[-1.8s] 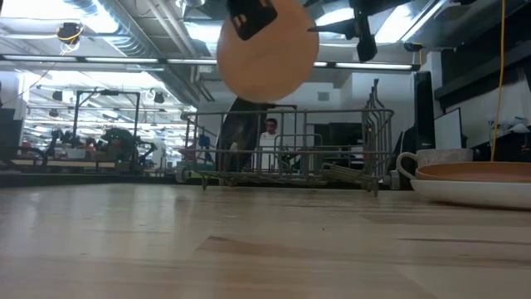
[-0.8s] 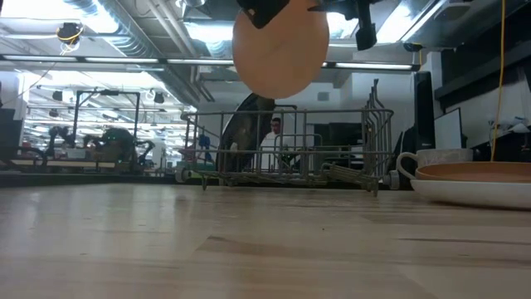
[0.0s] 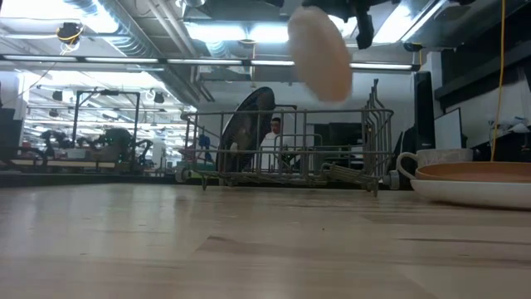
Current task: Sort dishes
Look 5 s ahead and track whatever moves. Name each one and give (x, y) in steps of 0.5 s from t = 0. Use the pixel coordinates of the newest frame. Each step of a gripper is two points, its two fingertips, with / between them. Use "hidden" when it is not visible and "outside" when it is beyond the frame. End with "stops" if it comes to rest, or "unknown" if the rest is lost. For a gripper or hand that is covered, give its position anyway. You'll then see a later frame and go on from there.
light orange plate: (320, 54) (322, 58) (322, 65) (298, 70) (290, 71) (295, 80) (289, 106) (289, 121) (291, 130) (290, 134) (290, 135)
robot's left gripper: outside/(280, 2) outside outside outside outside outside outside outside stops
robot's right gripper: (304, 6)/(304, 6) (304, 12)/(305, 13) (305, 22)/(305, 22) (287, 23)/(288, 24) (285, 22)/(285, 22) (292, 30)/(292, 30) (285, 60)/(285, 60) (290, 76)/(290, 76) (288, 82)/(290, 85) (288, 94)/(290, 98) (285, 96)/(287, 100)

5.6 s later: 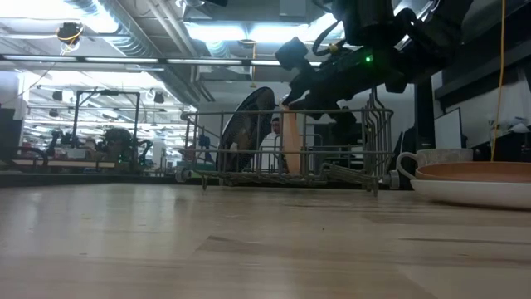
robot's left gripper: (218, 1)/(225, 2) (218, 1)/(225, 3) (218, 1)/(225, 3) (218, 1)/(225, 3) (220, 9)/(227, 11) (238, 69)/(244, 70) (244, 81)/(250, 81) (263, 86)/(267, 84) (343, 94)/(346, 94) (351, 115)/(355, 117) (351, 116)/(355, 117)
robot's right gripper: (284, 104)/(287, 108) (281, 102)/(291, 114) (287, 95)/(300, 107) (288, 22)/(300, 31) outside outside (300, 55)/(306, 61) (292, 40)/(297, 46) (350, 19)/(343, 33) (457, 91)/(450, 103) (508, 169)/(498, 168)

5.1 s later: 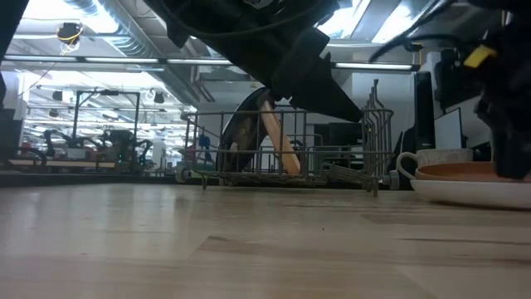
dark orange divided plate: (485, 174) (480, 171) (480, 179) (479, 181) (479, 182) (479, 183) (476, 175) (473, 166) (476, 176) (474, 168) (474, 155)
white plate: (490, 194) (485, 187) (483, 193) (482, 193) (481, 193) (481, 193) (479, 186) (477, 177) (482, 187) (480, 192) (480, 192)
robot's right gripper: (516, 180)/(505, 177) (524, 192)/(511, 184) (525, 187)/(512, 179) (512, 167)/(501, 160) (512, 177)/(498, 169) (508, 179)/(495, 170) (508, 186)/(494, 175) (510, 202)/(496, 189) (498, 195)/(495, 192) (500, 195)/(497, 193) (493, 180)/(492, 180)

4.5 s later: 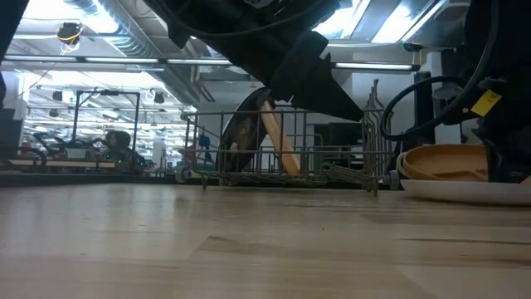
dark orange divided plate: (474, 168) (474, 155) (465, 117) (469, 51) (394, 27) (319, 2) (283, 22) (273, 66) (284, 74) (295, 81) (303, 89)
robot's left gripper: (352, 114)/(355, 116) (352, 114)/(356, 116) (356, 79)/(360, 79) (347, 27)/(351, 24) outside (221, 8)/(222, 6) (198, 27)/(197, 25) stops
robot's right gripper: (500, 195)/(497, 193) (493, 180)/(492, 180) (478, 131)/(478, 131) (497, 41)/(496, 41) outside outside outside (258, 42)/(258, 42) (259, 53)/(259, 53) (290, 52)/(290, 52) (291, 53)/(291, 53)

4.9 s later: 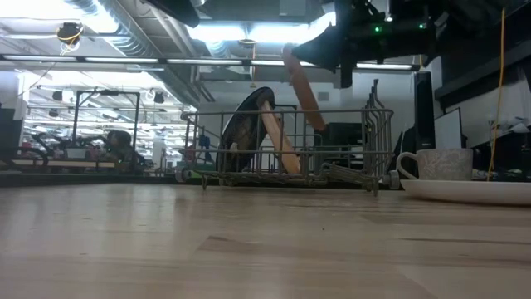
dark orange divided plate: (304, 87) (300, 96) (297, 105) (294, 110) (298, 100) (302, 91) (303, 110) (303, 133) stops
robot's left gripper: (197, 26)/(198, 24) (198, 26)/(198, 24) (197, 26)/(198, 24) (197, 26)/(198, 24) (197, 26)/(198, 24) (197, 26)/(198, 24) (197, 26)/(198, 23) (198, 25)/(199, 22) (243, 26)/(245, 25) (258, 92)/(269, 89) (257, 100)/(271, 94)
robot's right gripper: (292, 53)/(292, 54) (282, 62)/(282, 62) (282, 74)/(282, 75) (282, 78)/(282, 78) (300, 66)/(300, 66) (309, 47)/(309, 48) (301, 59)/(301, 59) (300, 56)/(301, 56) (310, 11)/(309, 12) (313, 2)/(313, 3) outside

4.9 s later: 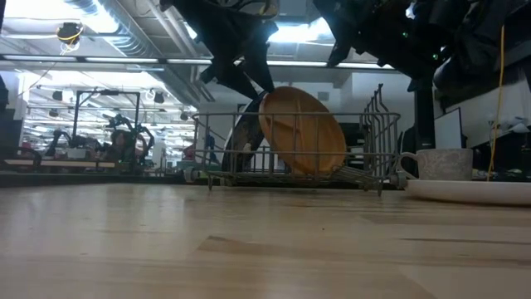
light orange plate: hidden hidden hidden hidden (285, 139) (285, 139) (285, 139) (283, 139) (277, 139) (265, 140) (254, 140)
dark orange divided plate: (303, 133) (302, 133) (303, 131) (311, 112) (325, 80) (306, 68) (300, 60) (300, 60) (300, 58) (292, 63) (276, 67)
gray wire dish rack: (295, 149) (295, 149) (295, 149) (295, 148) (294, 147) (294, 147) (294, 147) (291, 147) (280, 146) (265, 145) (254, 144)
black plate: (249, 134) (249, 134) (249, 134) (249, 133) (250, 133) (250, 133) (250, 133) (249, 133) (243, 133) (231, 133) (220, 133)
robot's left gripper: (257, 99)/(270, 93) (261, 106)/(274, 99) (270, 110)/(282, 104) (273, 107)/(276, 106) (286, 76)/(288, 75) (267, 60)/(269, 59) (263, 55)/(265, 54) (262, 55)/(265, 55) (263, 53)/(265, 52) (257, 55)/(260, 55) (240, 58)/(242, 58)
robot's right gripper: outside outside outside outside outside (351, 29)/(351, 30) (368, 70)/(368, 70) (394, 91)/(395, 90) (378, 111)/(378, 111) (359, 105)/(359, 105) (325, 100)/(325, 100)

